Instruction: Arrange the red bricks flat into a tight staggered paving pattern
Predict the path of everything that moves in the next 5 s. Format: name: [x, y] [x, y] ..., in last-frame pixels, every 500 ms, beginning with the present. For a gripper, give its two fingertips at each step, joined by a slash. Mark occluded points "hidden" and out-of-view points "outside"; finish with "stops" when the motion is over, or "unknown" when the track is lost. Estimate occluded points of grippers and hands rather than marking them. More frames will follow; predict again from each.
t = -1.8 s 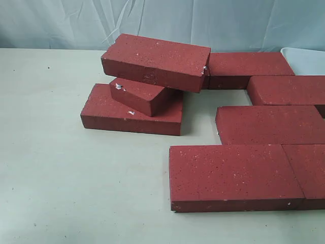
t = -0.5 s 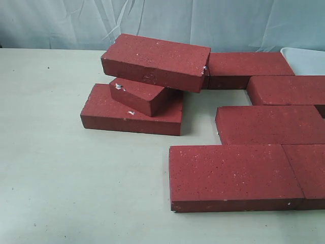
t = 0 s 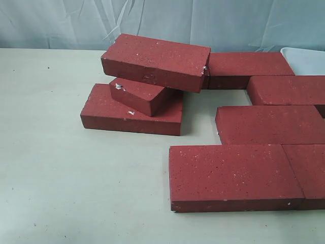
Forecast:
speckled red brick: [155, 62] [155, 62] [155, 62] [155, 62] [155, 62] [155, 62] [155, 62] [155, 62] [155, 62] [155, 62] [147, 61]
robot's left gripper: outside outside outside outside outside outside outside outside outside [90, 56]/[90, 56] [103, 72]/[103, 72]
robot's right gripper: outside outside [323, 50]/[323, 50] [272, 51]/[272, 51] [249, 60]/[249, 60] [243, 64]/[243, 64] [238, 71]/[238, 71] [229, 73]/[229, 73] [226, 80]/[226, 80] [224, 72]/[224, 72] [200, 70]/[200, 70]

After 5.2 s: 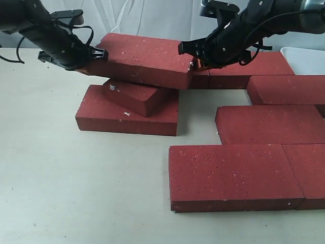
speckled red brick: [141, 60] [119, 59] [104, 72] [139, 103] [200, 138] [210, 155] stops
red brick with chipped corner: [148, 78] [148, 78] [148, 78] [148, 78] [148, 78] [148, 78] [148, 78] [148, 78] [147, 77] [142, 76] [135, 73]
robot's left gripper: [95, 71]/[95, 71] [69, 52]/[70, 52] [47, 77]/[47, 77] [83, 113]/[83, 113] [139, 163]/[139, 163] [140, 169]/[141, 169] [133, 168]/[133, 168] [86, 103]/[86, 103] [82, 92]/[83, 92] [84, 86]/[84, 86] [83, 86]/[84, 86]
robot's right gripper: [193, 69]/[193, 69] [177, 84]/[177, 84] [171, 91]/[171, 91] [211, 121]/[211, 121] [270, 144]/[270, 144] [284, 140]/[284, 140] [287, 140]/[287, 140] [250, 92]/[250, 92] [201, 80]/[201, 80] [140, 96]/[140, 96] [121, 85]/[121, 85]

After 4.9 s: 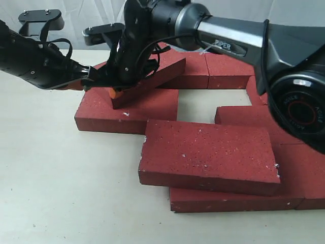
red brick with chipped corner: [135, 73] [135, 73] [135, 73] [134, 73] [131, 74] [130, 75] [129, 77] [127, 79] [123, 53] [104, 68] [80, 95]
red brick with white spot: [128, 110] [128, 110] [128, 110] [128, 110] [128, 110] [126, 110] [124, 111] [121, 111] stops
robot's left gripper: [84, 86]/[84, 86] [75, 72]/[75, 72] [81, 89]/[82, 89] [82, 89]/[82, 89] [82, 89]/[82, 89] [80, 89]/[80, 89] [79, 88]/[79, 88] [77, 92]/[77, 92] [66, 70]/[66, 70] [62, 72]/[62, 72] [20, 92]/[20, 92]
robot's right gripper: [113, 95]/[113, 95] [175, 43]/[175, 43] [188, 41]/[188, 41] [187, 60]/[187, 60] [180, 57]/[180, 57] [186, 45]/[186, 45] [171, 68]/[171, 68] [176, 65]/[176, 65] [171, 47]/[171, 47] [183, 51]/[183, 51] [140, 96]/[140, 96]

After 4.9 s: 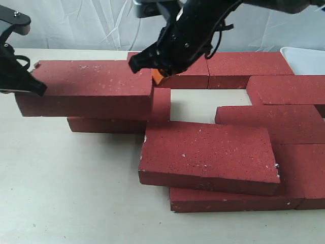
red brick with chipped corner: [86, 89] [55, 118] [39, 139] [44, 148] [46, 152] stops
red brick with white spot: [120, 110] [120, 110] [120, 110] [120, 110] [120, 110] [120, 110] [121, 109] [121, 108] [123, 106] [129, 103] [133, 101]
robot's left gripper: [27, 91]/[27, 91] outside outside outside outside [27, 86]/[27, 86] [55, 81]/[55, 81] [65, 100]/[65, 100] [76, 102]/[77, 102] [84, 91]/[84, 91] [75, 84]/[76, 84]
robot's right gripper: [147, 85]/[147, 85] [109, 142]/[109, 142] [84, 170]/[84, 170] [98, 155]/[98, 155] [101, 157]/[101, 157] [103, 119]/[103, 119] [149, 94]/[149, 94] [149, 103]/[149, 103] [148, 96]/[148, 96] [149, 90]/[149, 90] [146, 64]/[146, 64]

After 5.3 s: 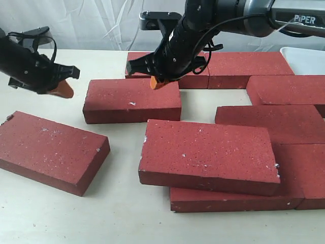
red brick with white spot: [133, 101] [133, 101] [133, 101] [133, 100] [134, 97] [143, 98] [154, 99] [160, 99] stops
robot's left gripper: [71, 95]/[72, 95] [69, 92]/[69, 92] [75, 97]/[75, 97] [84, 101]/[84, 101] [87, 95]/[87, 95] [93, 97]/[93, 97] [106, 97]/[106, 97] [111, 96]/[112, 96] [88, 85]/[89, 85] [97, 95]/[97, 94] [98, 89]/[98, 89]
robot's right gripper: [152, 86]/[152, 86] [157, 109]/[157, 109] [156, 115]/[156, 115] [156, 110]/[156, 110] [154, 105]/[154, 105] [153, 80]/[153, 80] [161, 79]/[161, 79] [165, 86]/[165, 86] [175, 98]/[175, 98] [167, 111]/[167, 111] [164, 114]/[164, 114]

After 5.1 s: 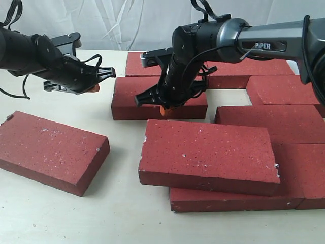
red brick with white spot: [159, 98] [158, 97] [159, 97] [164, 97] [179, 98] [191, 98] [201, 97] [209, 97] stops
robot's left gripper: [98, 88]/[98, 88] [97, 87]/[98, 87] [98, 90]/[99, 90] [120, 99]/[120, 99] [134, 103]/[134, 103] [141, 99]/[141, 99] [153, 96]/[154, 96] [166, 99]/[166, 99] [153, 105]/[153, 105] [144, 94]/[144, 94] [119, 106]/[120, 106]
robot's right gripper: [163, 113]/[163, 113] [163, 112]/[163, 112] [160, 116]/[160, 116] [162, 114]/[162, 114] [164, 111]/[164, 111] [198, 89]/[198, 89] [242, 82]/[242, 82] [250, 80]/[250, 80] [239, 79]/[239, 79] [241, 69]/[241, 69] [257, 88]/[257, 88]

